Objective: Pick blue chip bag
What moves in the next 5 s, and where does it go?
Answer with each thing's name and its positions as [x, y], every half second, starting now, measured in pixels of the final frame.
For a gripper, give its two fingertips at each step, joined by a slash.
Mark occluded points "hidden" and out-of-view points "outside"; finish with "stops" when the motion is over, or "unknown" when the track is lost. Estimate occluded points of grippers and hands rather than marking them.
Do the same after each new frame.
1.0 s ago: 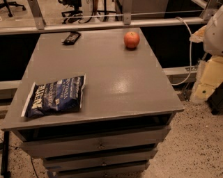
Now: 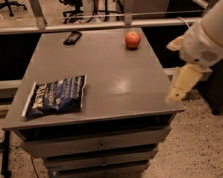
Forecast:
blue chip bag: [55, 97] [55, 97] [55, 97] [55, 97] [55, 97] [55, 97] [55, 97] [52, 95] [51, 90] [53, 77] [52, 62]
robot gripper: [169, 102]/[167, 47] [125, 98]/[128, 50] [93, 93]/[102, 50] [87, 95]/[97, 52] [76, 97]/[87, 55] [70, 100]/[82, 59] [69, 105]/[80, 65] [66, 102]/[75, 73] [66, 91]/[69, 79] [67, 77]/[69, 71] [67, 64]/[69, 60]

